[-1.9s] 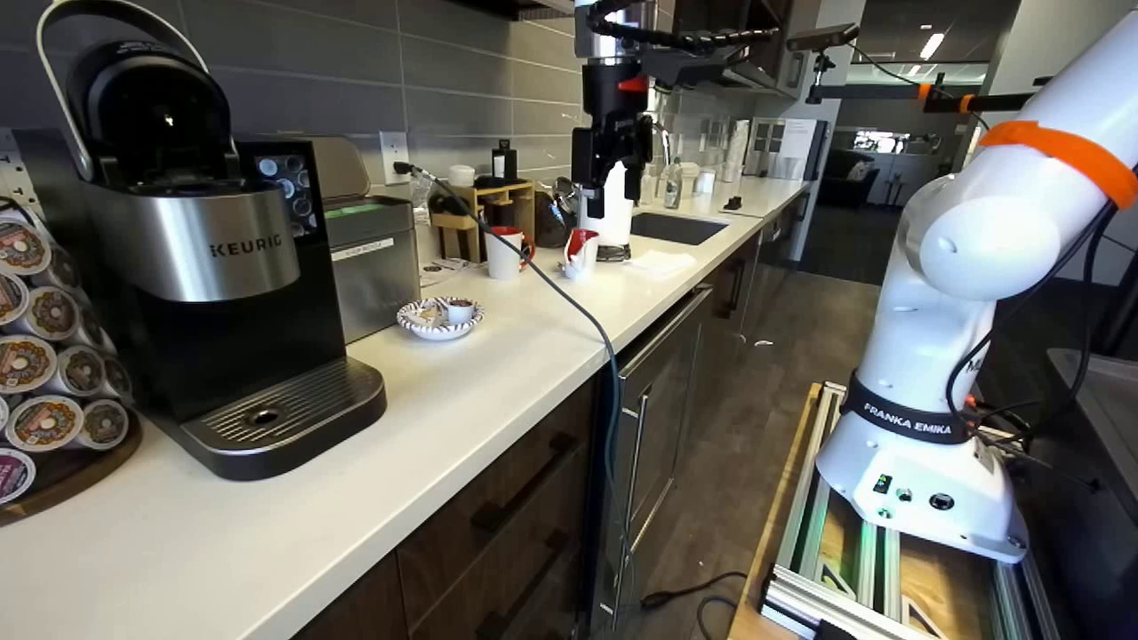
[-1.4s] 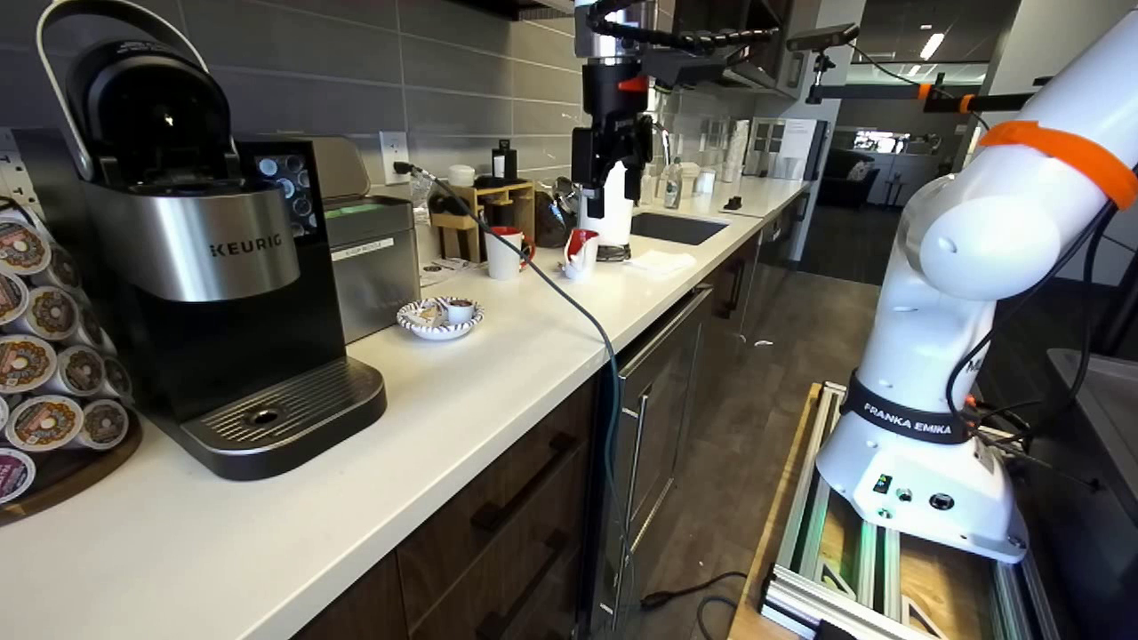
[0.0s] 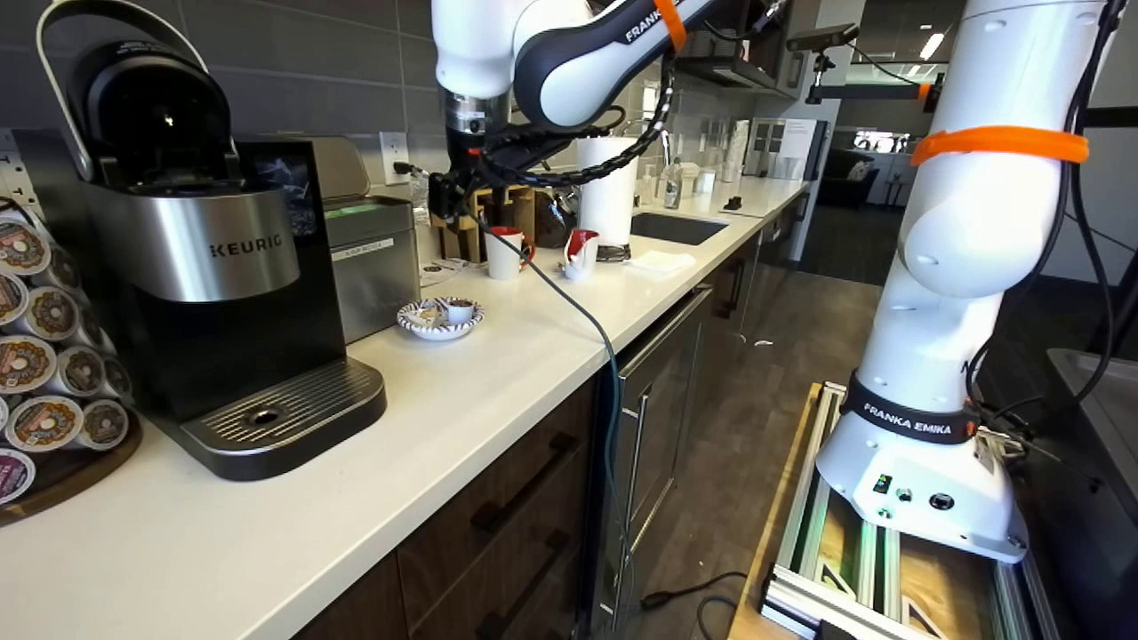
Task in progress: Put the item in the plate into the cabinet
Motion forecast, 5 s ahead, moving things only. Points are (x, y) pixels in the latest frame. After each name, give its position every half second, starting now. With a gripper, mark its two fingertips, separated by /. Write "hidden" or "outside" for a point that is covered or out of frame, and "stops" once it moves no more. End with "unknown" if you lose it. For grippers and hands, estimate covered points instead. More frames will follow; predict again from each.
gripper: (495, 203)/(454, 228) (482, 218)/(445, 240) (458, 258)/(428, 273) (466, 268)/(438, 286) (455, 264)/(426, 281) (448, 275)/(418, 292) (443, 294)/(414, 311) (437, 299)/(408, 315) (428, 303)/(412, 312) (421, 309)/(421, 309) (416, 297)/(416, 297)

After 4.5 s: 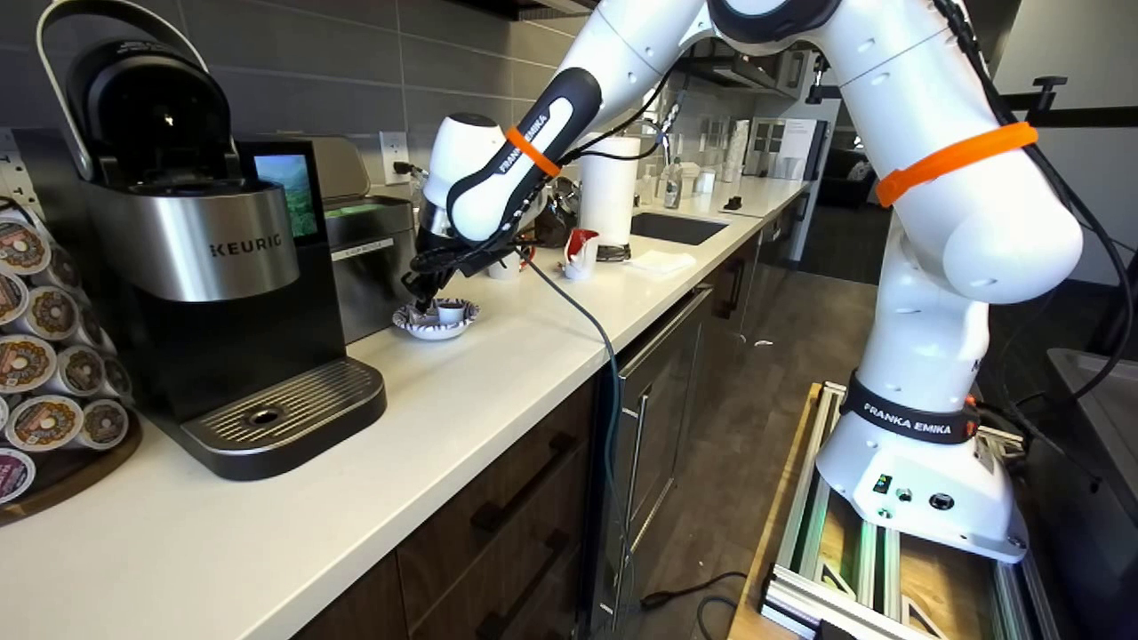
small white snack packet: (425, 315) (423, 301) (450, 262) (480, 221) (506, 180) (516, 151) (551, 173) (565, 151) (563, 84) (569, 36) hidden
gripper: (421, 309)/(421, 309) (415, 294)/(414, 294) (414, 256)/(414, 256) (442, 210)/(441, 210) (500, 170)/(499, 170) (511, 135)/(510, 135) (566, 169)/(566, 169) (555, 146)/(555, 145) (565, 65)/(565, 65) (575, 12)/(574, 12) outside

